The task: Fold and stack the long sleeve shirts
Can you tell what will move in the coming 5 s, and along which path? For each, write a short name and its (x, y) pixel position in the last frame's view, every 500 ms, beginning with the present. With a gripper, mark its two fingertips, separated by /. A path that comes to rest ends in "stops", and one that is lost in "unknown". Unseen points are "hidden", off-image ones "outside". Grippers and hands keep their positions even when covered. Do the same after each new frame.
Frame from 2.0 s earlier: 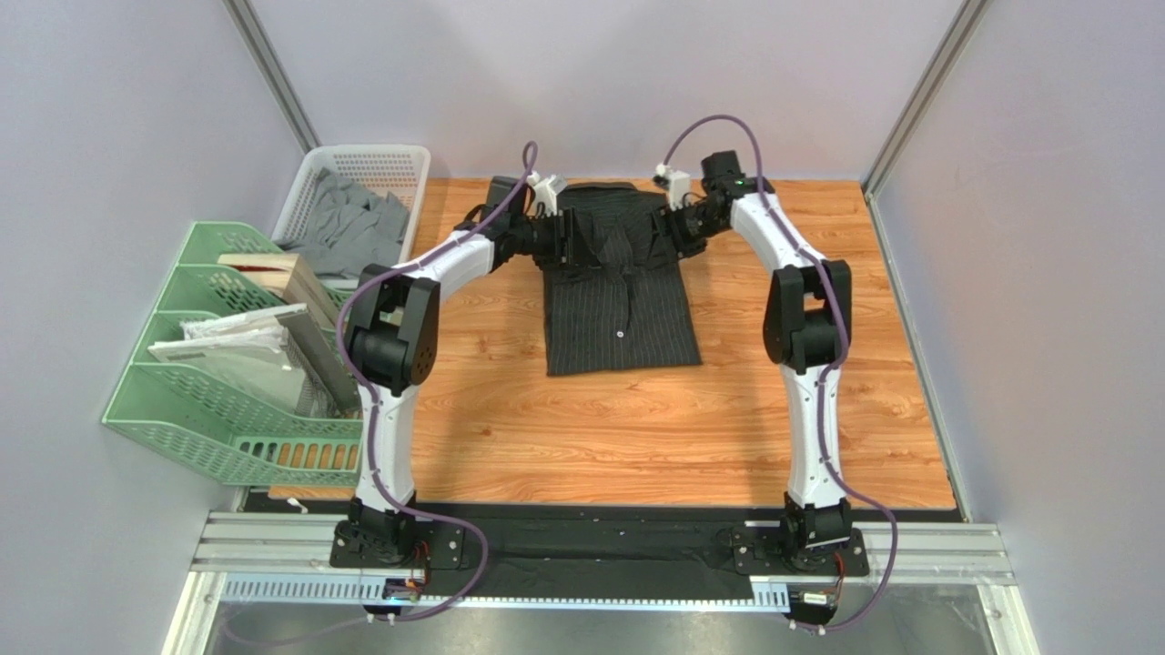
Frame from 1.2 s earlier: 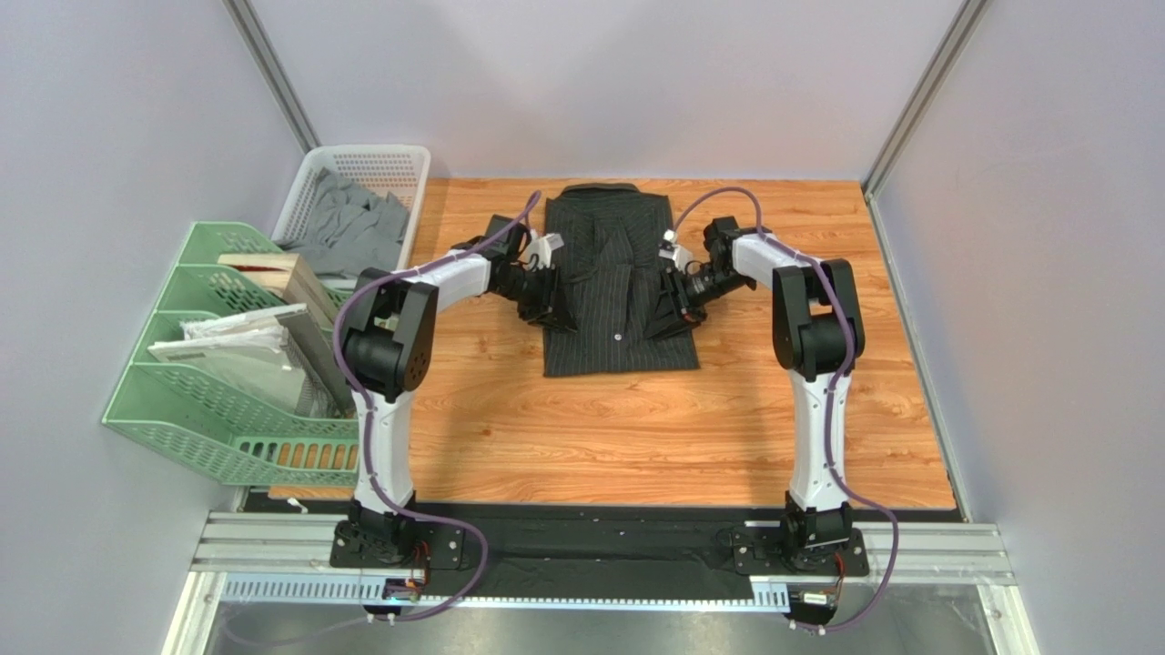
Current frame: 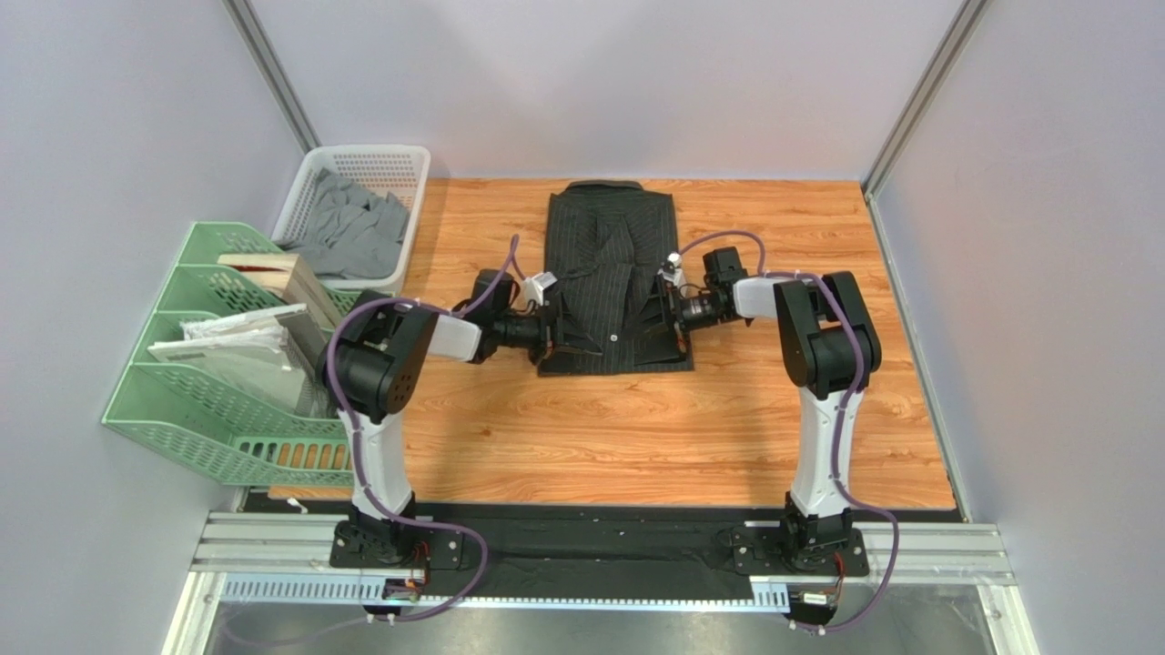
dark pinstriped long sleeve shirt: (613, 280) (615, 280) (612, 291) (615, 313) (615, 318) (615, 318) (615, 319) (617, 327) (619, 337) (619, 353) (618, 365)
robot's left gripper: (582, 369)/(600, 350) (596, 304)/(617, 295) (586, 321)/(608, 304) (586, 331)/(607, 318) (578, 324)/(595, 313) (563, 296)/(583, 312) (617, 397)/(618, 431) (615, 395)/(614, 421) (606, 424)/(606, 424) (620, 412)/(620, 412) (611, 395)/(611, 395)
robot's right gripper: (624, 336)/(637, 360) (629, 274)/(641, 296) (621, 287)/(633, 313) (622, 303)/(635, 325) (618, 315)/(622, 320) (624, 279)/(627, 280) (610, 332)/(613, 333) (614, 336)/(616, 337) (616, 362)/(618, 362) (619, 407)/(620, 407) (615, 403)/(617, 403)

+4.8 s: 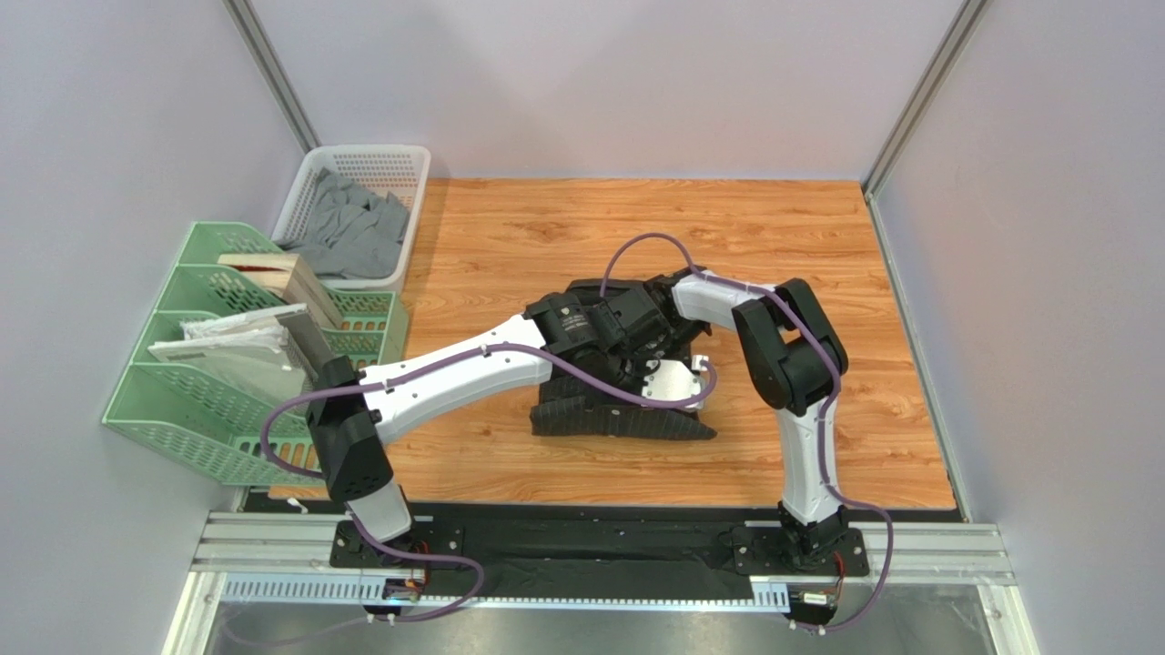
robot's left gripper: (617, 401)/(617, 401) (610, 394)/(610, 394) (610, 363)/(610, 363) (607, 304)/(605, 321) (534, 347)/(549, 351) (544, 358)/(550, 359) (552, 324)/(552, 324) (555, 317)/(555, 317) (545, 362)/(545, 362) (552, 306)/(552, 306) (548, 318)/(548, 318)
robot's right gripper: (619, 423)/(619, 422) (612, 364)/(614, 362) (620, 345)/(622, 345) (659, 290)/(672, 292) (674, 327)/(691, 330) (680, 352)/(685, 353) (689, 329)/(689, 329) (686, 321)/(686, 321) (684, 372)/(684, 372) (684, 317)/(684, 317) (679, 324)/(679, 324)

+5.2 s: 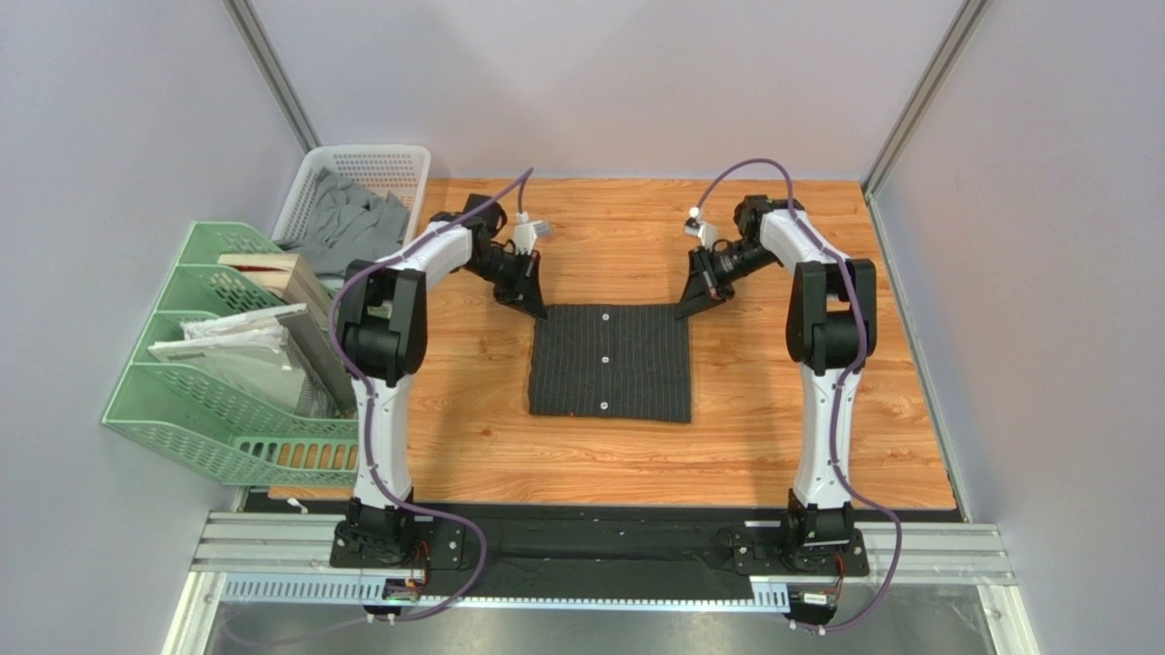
dark pinstriped long sleeve shirt: (612, 360) (601, 345) (601, 344) (601, 344) (610, 348) (623, 362) (656, 397) (657, 397) (657, 397) (657, 395) (589, 293)
robot's left gripper: (546, 317)/(546, 317) (535, 304)/(538, 304) (551, 325)/(562, 328) (561, 385)/(573, 375) (527, 335)/(543, 340) (453, 275)/(491, 281) (476, 318)/(509, 316) (572, 373)/(590, 367) (605, 372)/(620, 363) (620, 372)/(620, 372) (577, 275)/(577, 275)
robot's right gripper: (679, 316)/(679, 316) (670, 302)/(678, 303) (659, 299)/(678, 302) (622, 354)/(640, 371) (630, 299)/(661, 284) (595, 360)/(617, 332) (662, 392)/(637, 354) (693, 424)/(690, 382) (688, 420)/(695, 384) (688, 418)/(696, 383) (708, 362)/(735, 339)

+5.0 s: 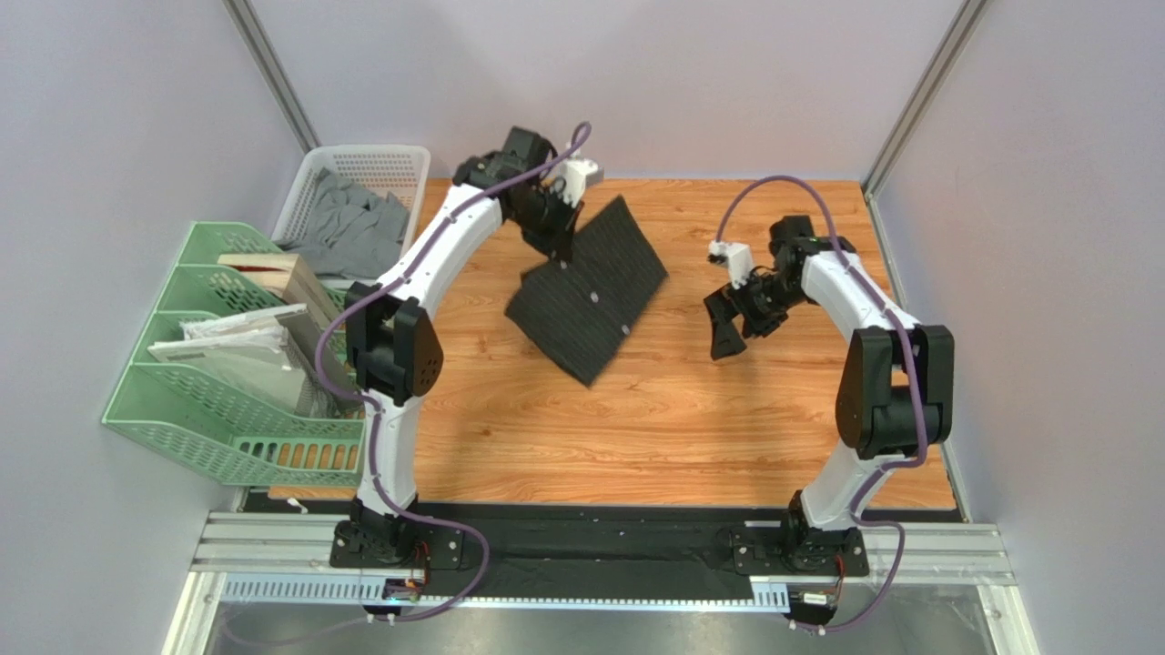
dark pinstriped long sleeve shirt: (588, 291) (548, 284) (555, 306) (559, 313) (561, 318) (595, 346) (602, 347) (639, 357) (646, 356) (696, 355) (732, 353)
robot's left gripper: (572, 260)/(572, 260) (564, 298)/(564, 298) (592, 340)/(601, 382) (524, 268)/(537, 291) (541, 372)/(544, 379) (612, 321)/(625, 334) (559, 360)/(562, 364) (653, 349)/(669, 365) (518, 258)/(551, 272) (490, 262)/(524, 275) (489, 268)/(525, 282)
robot's right gripper: (712, 358)/(740, 337) (740, 339)/(773, 331) (741, 339)/(773, 334) (728, 330)/(754, 335) (719, 343)/(743, 358) (712, 316)/(739, 325) (704, 349)/(719, 354) (736, 334)/(752, 339) (650, 372)/(670, 362) (754, 361)/(773, 350) (728, 337)/(769, 323)

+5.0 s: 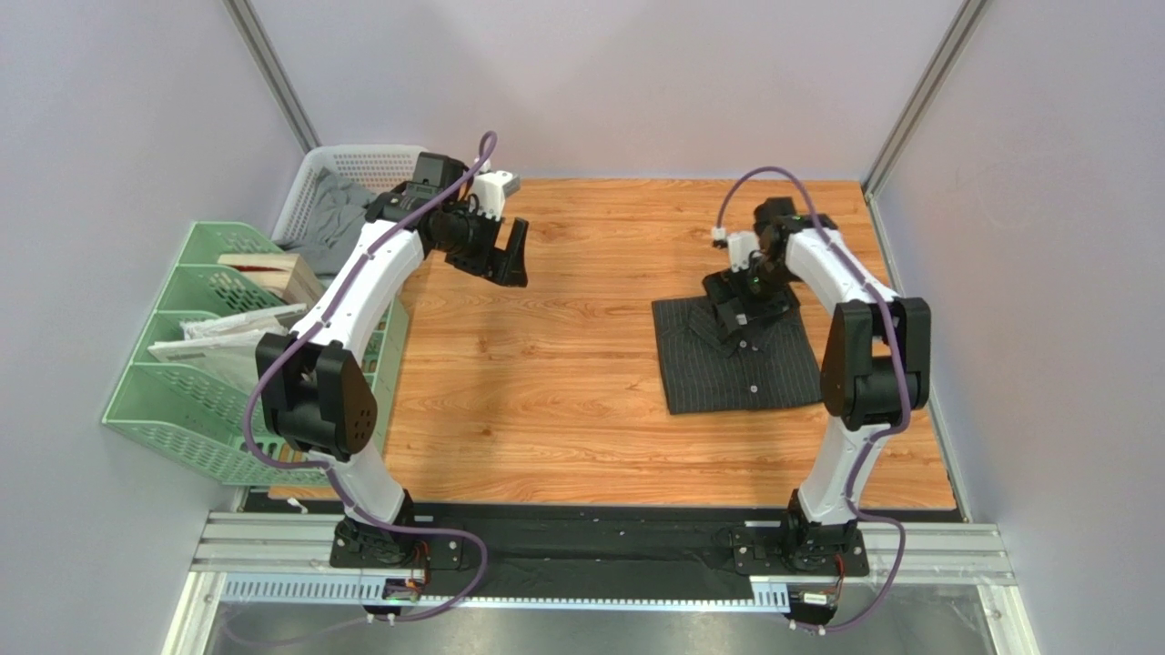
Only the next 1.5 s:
dark pinstriped long sleeve shirt: (735, 353) (783, 373) (845, 412) (854, 426)
robot's right gripper: (723, 341)/(763, 326) (772, 383)/(817, 372) (829, 423)/(872, 406) (835, 432)/(878, 415)

